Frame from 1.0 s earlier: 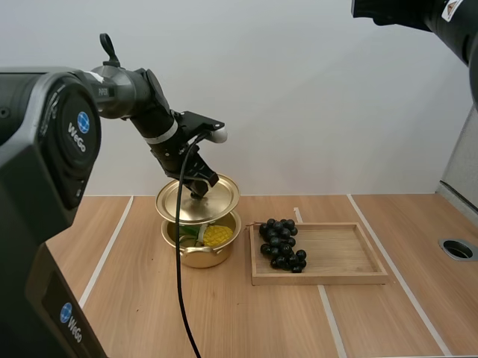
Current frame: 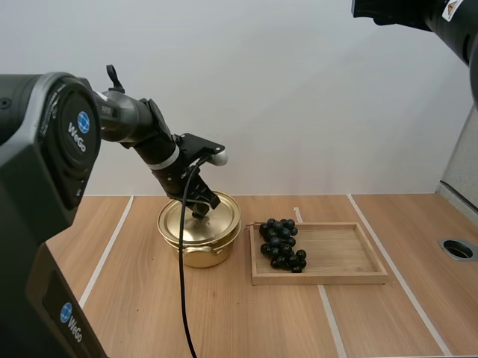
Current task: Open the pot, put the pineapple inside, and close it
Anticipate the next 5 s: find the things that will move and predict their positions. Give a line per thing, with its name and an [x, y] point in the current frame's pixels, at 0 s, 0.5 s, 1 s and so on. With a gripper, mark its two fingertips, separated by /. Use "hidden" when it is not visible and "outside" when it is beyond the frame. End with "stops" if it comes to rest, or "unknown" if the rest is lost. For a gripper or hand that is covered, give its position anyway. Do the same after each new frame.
robot's left gripper: [198, 207]/[206, 212] [198, 207]/[206, 212] [199, 216]/[207, 221] [199, 214]/[207, 219] [199, 215]/[208, 220] [194, 218]/[215, 231] [190, 140]/[217, 153] outside outside outside outside
robot's right gripper: outside outside outside outside outside outside outside [389, 6]/outside [388, 5]/outside [389, 5]/outside [402, 10]/[473, 0]

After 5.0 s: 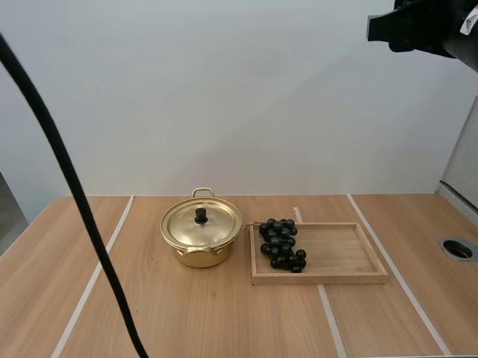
robot's left gripper: outside [17, 22]/[119, 41] [40, 154]/[108, 148] [98, 205]/[151, 204] [107, 203]/[160, 211] [108, 213]/[160, 216] [125, 250]/[172, 257] [118, 250]/[165, 261] [139, 256]/[145, 257] [139, 255]/[139, 255] [131, 255]/[131, 255]
robot's right gripper: [402, 10]/[473, 0] [383, 58]/[450, 58] [347, 163]/[398, 158] [342, 207]/[391, 202] [336, 238]/[383, 233] [336, 219]/[382, 218] [319, 259]/[364, 255] [321, 268]/[358, 265] [342, 267]/[342, 267] stops

